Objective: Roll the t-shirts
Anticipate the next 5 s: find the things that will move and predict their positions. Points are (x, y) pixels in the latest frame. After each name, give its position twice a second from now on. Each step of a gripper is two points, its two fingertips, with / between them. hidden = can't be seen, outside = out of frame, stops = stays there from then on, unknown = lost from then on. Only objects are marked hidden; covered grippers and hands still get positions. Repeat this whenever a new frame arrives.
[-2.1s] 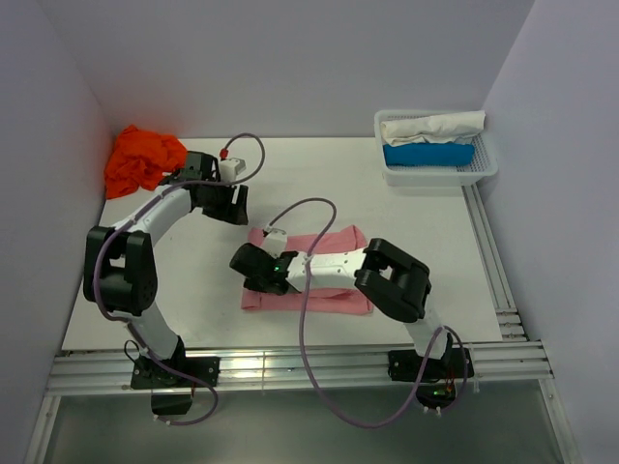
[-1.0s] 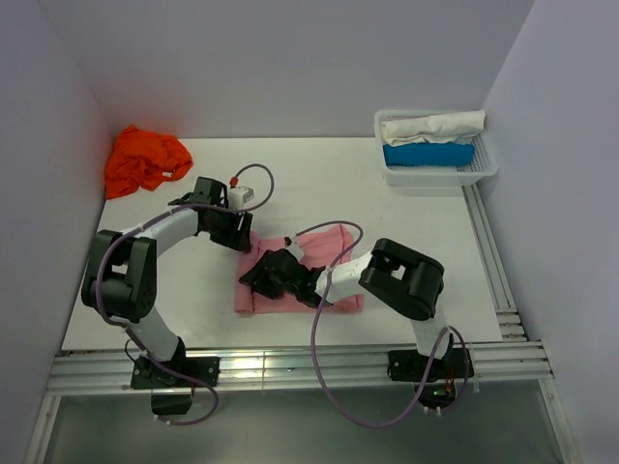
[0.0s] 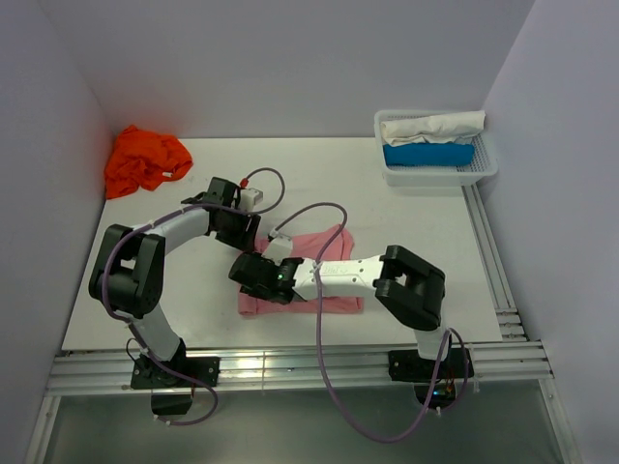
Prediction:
robot's left gripper: (238, 244)/(253, 250) (238, 243)/(253, 249) (237, 241)/(255, 248) (238, 213)/(257, 221) (220, 209)/(239, 214) (221, 232)/(239, 237) (234, 243)/(249, 249) (236, 242)/(252, 248) (237, 239)/(253, 245) (241, 224)/(260, 231) (229, 227)/(247, 234)
robot's right gripper: (246, 284)/(258, 287) (230, 269)/(244, 271) (239, 277)/(254, 278) (242, 282)/(256, 283) (241, 284)/(244, 285) (242, 283)/(245, 285) (242, 280)/(250, 286) (228, 280)/(242, 285) (250, 301)/(253, 301) stops

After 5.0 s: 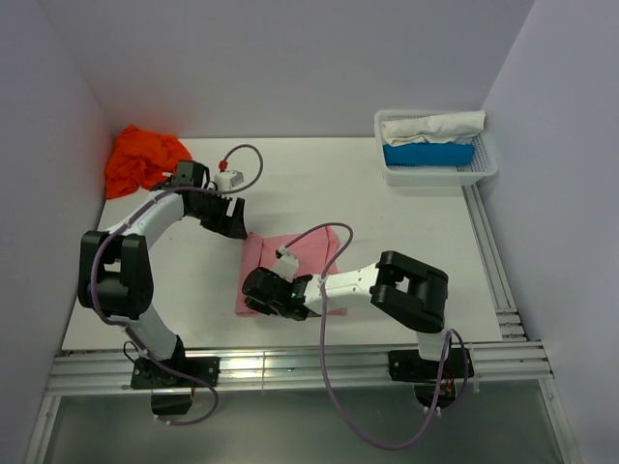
robot's left gripper: (229, 230)/(247, 237) (235, 247)/(249, 252) (236, 248)/(252, 253) (236, 247)/(252, 253) (236, 247)/(253, 253) (235, 247)/(254, 253) (228, 216)/(247, 222) (224, 234)/(242, 240) (230, 244)/(247, 250) (236, 247)/(254, 253) (237, 247)/(256, 254)
robot's right gripper: (248, 301)/(251, 302) (246, 300)/(251, 302) (251, 293)/(264, 297) (239, 278)/(253, 280) (238, 272)/(252, 273) (244, 279)/(258, 279) (247, 282)/(253, 283) (240, 278)/(243, 280) (242, 278)/(246, 283) (246, 278)/(255, 283) (259, 282)/(261, 283)

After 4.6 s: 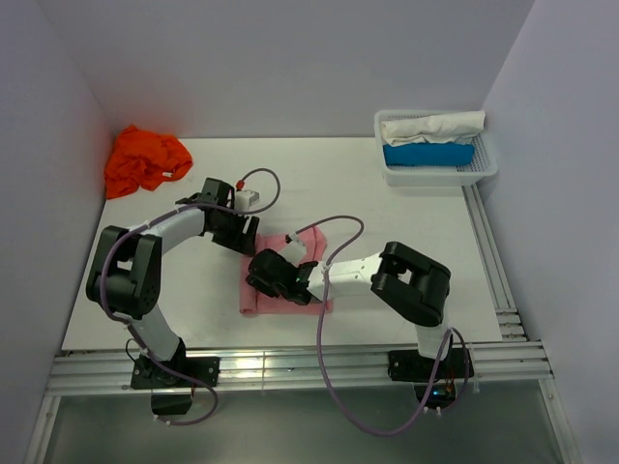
pink t-shirt: (284, 274) (287, 272) (287, 272) (279, 270) (278, 268) (280, 267) (280, 266) (281, 266) (283, 266) (278, 265) (270, 264)
robot's left gripper: (237, 247)/(254, 253) (238, 245)/(257, 252) (241, 239)/(260, 248) (242, 251)/(260, 259) (240, 241)/(257, 248) (240, 240)/(255, 247) (240, 240)/(255, 246) (240, 240)/(255, 246) (238, 240)/(257, 246) (230, 215)/(249, 220) (215, 216)/(234, 221)
robot's right gripper: (249, 278)/(256, 282) (260, 282)/(262, 283) (262, 282)/(265, 284) (252, 280)/(254, 282) (244, 275)/(252, 282) (254, 277)/(266, 283) (245, 267)/(259, 271) (235, 271)/(251, 272) (241, 276)/(259, 276) (247, 278)/(256, 278) (233, 274)/(237, 276)

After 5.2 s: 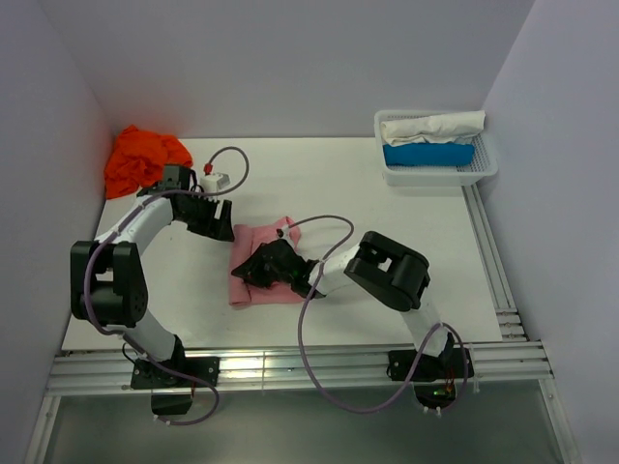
robot's left gripper: (216, 233)/(234, 238) (226, 247)/(243, 252) (230, 241)/(248, 248) (230, 241)/(248, 248) (230, 241)/(248, 248) (229, 232)/(250, 239) (219, 215)/(239, 220) (220, 233)/(239, 239) (227, 242)/(245, 247) (231, 243)/(250, 250) (231, 243)/(250, 249)
robot's right gripper: (234, 273)/(237, 276) (234, 272)/(237, 277) (235, 268)/(246, 275) (232, 265)/(246, 270) (230, 268)/(245, 271) (236, 273)/(253, 276) (239, 275)/(246, 276) (235, 273)/(240, 275) (231, 275)/(235, 278) (232, 269)/(242, 276) (236, 269)/(251, 273)

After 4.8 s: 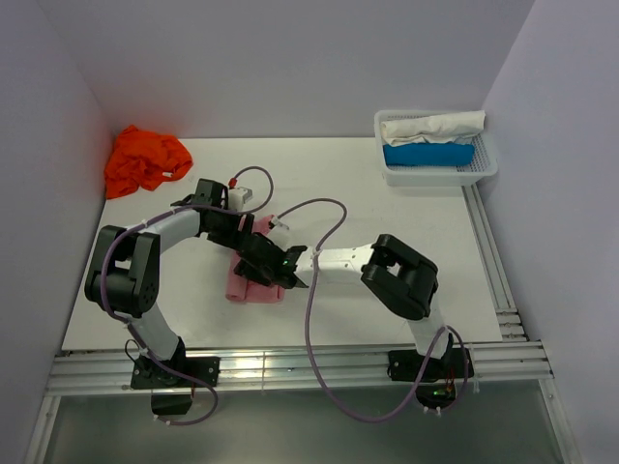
pink t-shirt: (256, 260) (256, 259) (256, 259) (255, 258) (251, 255) (248, 253) (247, 252) (247, 251) stops
robot's left gripper: (231, 243)/(250, 249) (231, 243)/(250, 249) (231, 243)/(251, 249) (232, 217)/(253, 223) (223, 219)/(243, 225) (221, 238)/(240, 244) (224, 241)/(243, 245) (226, 238)/(246, 244) (226, 237)/(246, 243) (227, 235)/(248, 242) (231, 227)/(251, 234)
robot's right gripper: (237, 269)/(251, 275) (226, 264)/(242, 267) (229, 269)/(245, 271) (233, 276)/(250, 277) (237, 274)/(242, 275) (233, 269)/(236, 272) (234, 266)/(240, 272) (235, 261)/(247, 266) (227, 261)/(242, 263) (231, 271)/(247, 272) (238, 273)/(246, 274)

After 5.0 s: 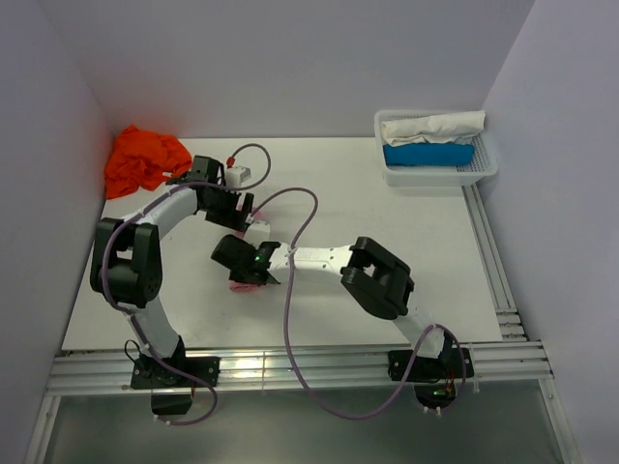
pink t-shirt: (248, 247) (247, 246) (247, 246) (249, 246) (249, 246) (249, 246) (249, 246) (249, 246) (249, 245) (249, 244) (260, 238)
robot's left gripper: (231, 225)/(251, 231) (222, 223)/(241, 228) (223, 231)/(242, 237) (224, 230)/(243, 237) (224, 230)/(243, 237) (225, 230)/(244, 237) (226, 230)/(245, 237) (226, 230)/(245, 237) (226, 230)/(245, 237) (224, 226)/(245, 234) (215, 195)/(237, 201)
robot's right gripper: (239, 273)/(246, 274) (237, 271)/(243, 272) (234, 269)/(244, 273) (238, 266)/(254, 274) (248, 261)/(266, 273) (250, 261)/(269, 277) (246, 250)/(263, 269) (244, 241)/(259, 259) (246, 242)/(255, 253) (250, 249)/(250, 249) (260, 241)/(262, 243)

